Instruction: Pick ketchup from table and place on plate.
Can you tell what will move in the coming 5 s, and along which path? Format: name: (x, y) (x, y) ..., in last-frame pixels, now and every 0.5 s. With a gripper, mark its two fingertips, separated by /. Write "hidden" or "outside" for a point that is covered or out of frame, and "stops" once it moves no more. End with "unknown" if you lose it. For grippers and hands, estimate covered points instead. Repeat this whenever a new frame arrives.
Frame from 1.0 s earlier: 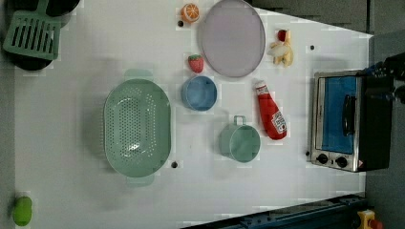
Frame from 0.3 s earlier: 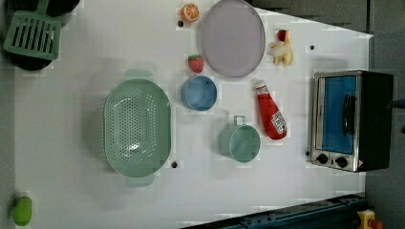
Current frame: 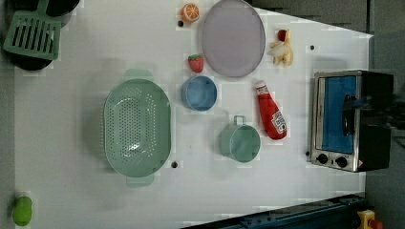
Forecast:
red ketchup bottle: (271, 113) (271, 113) (271, 112) (272, 110) (274, 107) (282, 107) (321, 113) (374, 72) (331, 39) (293, 40) (257, 40)
robot gripper: (345, 104)/(356, 122) (296, 126)/(309, 126) (283, 123)/(295, 122) (276, 123)/(286, 123) (268, 123)/(277, 123) (270, 126)/(276, 126) (306, 134)/(312, 134) (351, 96)/(357, 98) (311, 63)/(318, 65) (276, 60)/(283, 62) (243, 57)/(251, 58)

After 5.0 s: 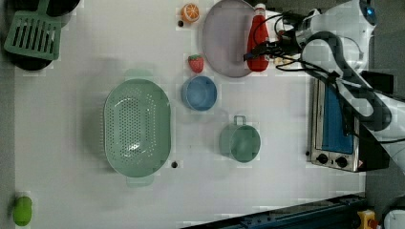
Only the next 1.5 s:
red ketchup bottle: (258, 40) (247, 37) stops
robot gripper: (244, 58)/(251, 58) (235, 52)/(246, 53) (283, 45)/(297, 56) (331, 38)/(349, 59)

